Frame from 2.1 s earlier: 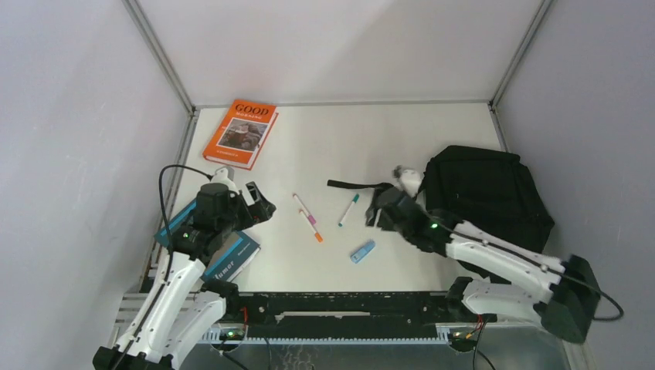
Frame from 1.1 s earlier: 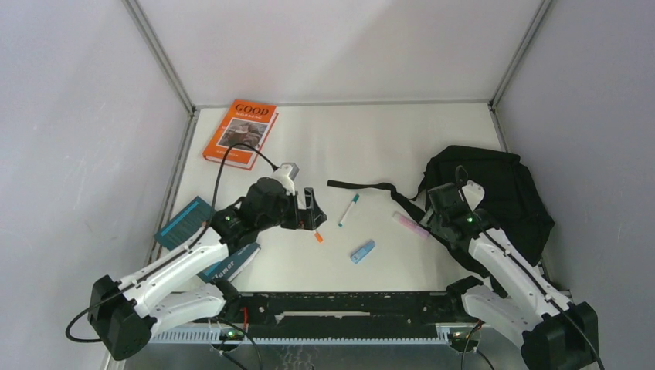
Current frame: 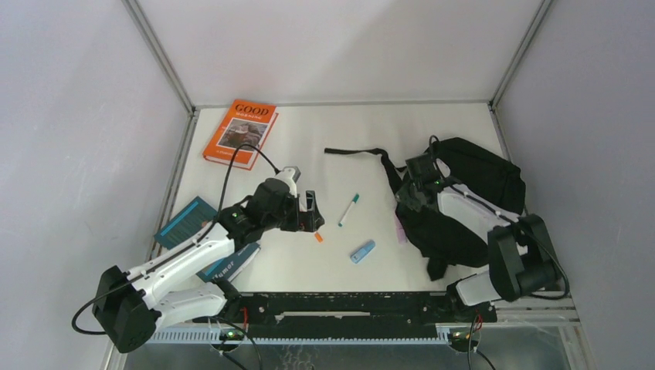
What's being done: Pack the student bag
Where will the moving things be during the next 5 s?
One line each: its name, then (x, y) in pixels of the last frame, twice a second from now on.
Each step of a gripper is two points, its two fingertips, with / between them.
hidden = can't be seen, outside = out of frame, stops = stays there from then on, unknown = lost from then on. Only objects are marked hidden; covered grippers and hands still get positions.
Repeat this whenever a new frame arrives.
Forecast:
black backpack: (461, 202) (434, 194) (434, 194) (436, 196) (441, 204) (445, 212) (445, 212) (448, 211) (465, 202) (476, 182) (468, 190)
pink highlighter: (400, 226) (372, 219) stops
robot's left gripper: (296, 218)/(322, 220) (293, 219)/(319, 220) (300, 222)/(325, 222) (332, 194)/(358, 194) (367, 188)/(391, 187) (382, 186)/(406, 189) (296, 173)/(320, 166) (295, 188)/(319, 180) stops
robot's right gripper: (400, 199)/(400, 199) (375, 159)/(385, 171) (398, 154)/(419, 163) (451, 194)/(465, 212) (458, 226)/(464, 246) (448, 215)/(460, 236) (383, 208)/(406, 210) (389, 239)/(408, 236) (411, 212)/(411, 212) (471, 165)/(471, 165) (432, 167)/(432, 167)

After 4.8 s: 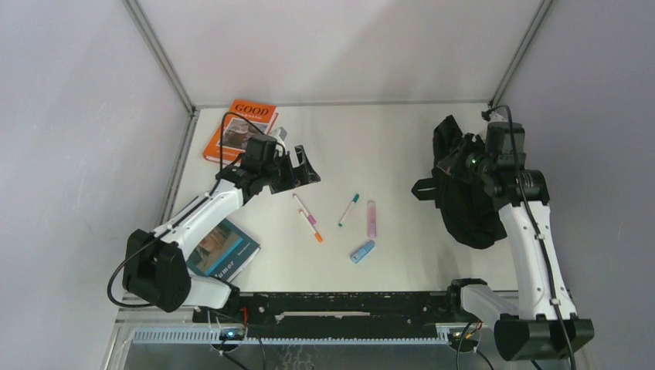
black backpack: (471, 188) (462, 195) (463, 201) stops
orange book: (241, 134) (241, 134) (241, 134) (241, 134) (241, 134) (248, 137) (261, 142) (300, 154) (310, 160) stops
robot's left gripper: (295, 186)/(319, 179) (290, 187)/(315, 180) (250, 180)/(276, 169) (236, 133)/(265, 135) (248, 138)/(272, 145) (249, 145)/(256, 147) (267, 148)/(267, 148) (306, 169)/(306, 169) stops
robot's right gripper: (441, 164)/(441, 164) (416, 181)/(416, 181) (390, 193)/(415, 194) (386, 195)/(409, 200) (388, 192)/(410, 198) (383, 193)/(405, 200) (383, 193)/(405, 200) (388, 194)/(409, 205) (365, 149)/(377, 169) (334, 141)/(345, 161) (329, 149)/(333, 157)

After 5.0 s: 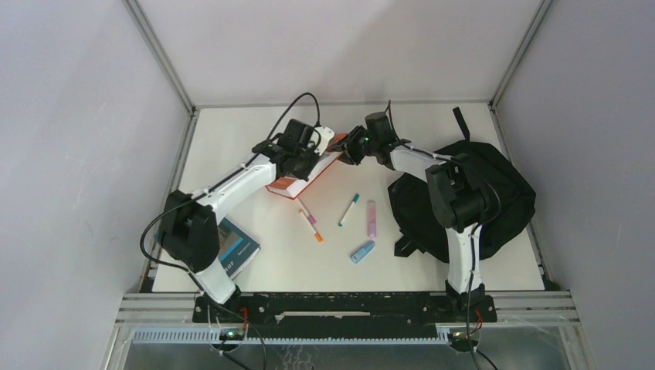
black backpack: (463, 201) (463, 201) (463, 201) (463, 201) (463, 201) (463, 201) (463, 201) (463, 201) (467, 201) (453, 200) (432, 202)
orange book: (308, 165) (307, 169) (308, 171) (301, 166) (292, 163) (285, 149) (279, 140) (280, 144) (287, 146) (302, 159) (319, 187)
pink highlighter: (372, 219) (372, 219) (372, 219) (372, 219) (372, 219) (372, 219) (372, 219) (372, 219) (372, 219) (372, 219) (355, 215)
robot's left gripper: (307, 171)/(308, 171) (273, 161)/(302, 167) (263, 216)/(277, 195) (272, 200)/(274, 177) (275, 187)/(274, 172) (264, 154)/(265, 151) (257, 144)/(258, 141) (258, 149)/(260, 147) (263, 148)/(265, 147) (278, 160)/(280, 158) (291, 183)/(293, 181)
robot's right gripper: (329, 150)/(332, 156) (331, 157)/(334, 161) (331, 155)/(334, 159) (328, 151)/(329, 155) (320, 153)/(321, 157) (346, 146)/(359, 160) (383, 216)/(401, 220) (389, 225)/(411, 228) (412, 225)/(415, 225) (399, 201)/(399, 201) (377, 184)/(377, 184)

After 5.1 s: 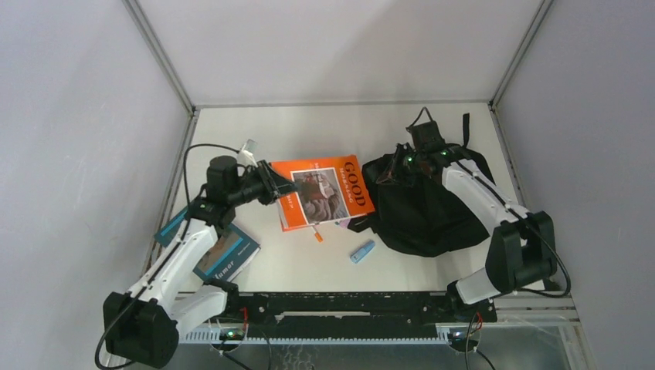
orange book: (322, 192) (354, 200) (391, 195) (415, 192) (425, 194) (425, 199) stops
robot's left gripper: (298, 188)/(300, 186) (334, 196)/(336, 194) (377, 190)/(378, 188) (401, 186)/(402, 184) (410, 192)/(419, 180) (404, 207)/(422, 195) (395, 216)/(417, 205) (400, 214)/(414, 207) (395, 214)/(419, 207) (382, 210)/(401, 207) (354, 205)/(377, 200)
robot's right gripper: (380, 181)/(380, 181) (392, 172)/(392, 172) (388, 167)/(388, 167) (388, 165)/(388, 165) (390, 163)/(390, 163) (408, 168)/(408, 168) (411, 168)/(411, 168) (411, 169)/(411, 169) (412, 172)/(412, 172) (418, 172)/(418, 172) (425, 171)/(432, 178)

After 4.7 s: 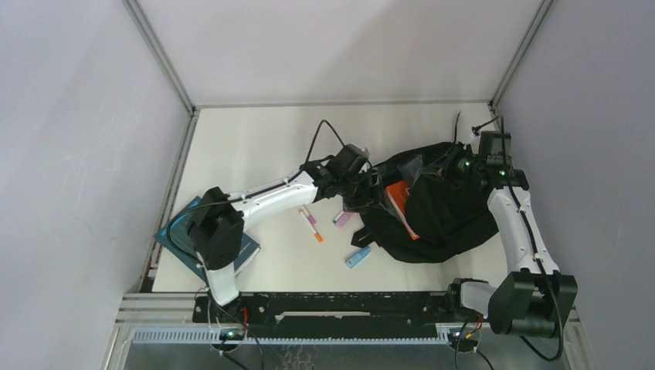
robot's left gripper: (366, 210)/(387, 207) (350, 200)/(373, 196) (360, 189)/(373, 187) (369, 188)/(369, 188) (375, 184)/(375, 184) (373, 182)/(373, 182) (362, 174)/(378, 175) (339, 155)/(360, 157) (367, 209)/(386, 222) (399, 228)/(411, 251) (402, 232)/(415, 253)
robot's right gripper: (424, 171)/(424, 172) (427, 174)/(436, 182) (429, 178)/(439, 186) (414, 186)/(428, 192) (379, 234)/(384, 234) (398, 220)/(404, 222) (413, 213)/(429, 218) (438, 235)/(448, 245) (440, 246)/(443, 250) (445, 245)/(445, 245) (442, 245)/(442, 245)

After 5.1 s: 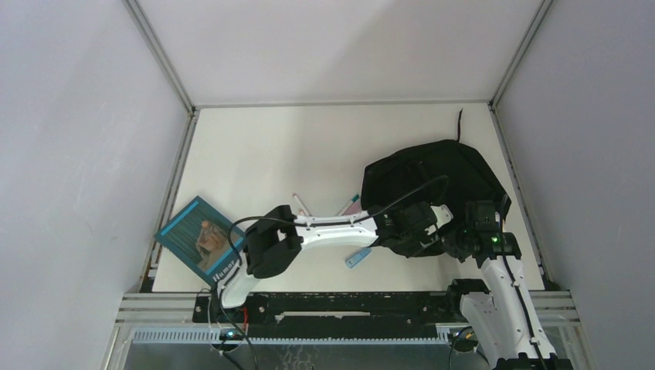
robot's left gripper: (404, 230)/(415, 247) (422, 202)/(422, 202) (423, 196)/(423, 196) (420, 201)/(420, 201) (415, 186)/(422, 191) (386, 135)/(396, 138) (337, 184)/(347, 184) (319, 180)/(329, 179) (321, 180)/(331, 180) (324, 183)/(334, 182) (325, 185)/(335, 184)
robot's right gripper: (442, 245)/(442, 245) (437, 240)/(437, 240) (434, 234)/(434, 234) (433, 229)/(433, 229) (423, 220)/(434, 227) (394, 229)/(408, 229) (377, 236)/(396, 231) (373, 238)/(391, 230) (382, 224)/(382, 224) (370, 226)/(378, 223) (372, 223)/(372, 223)

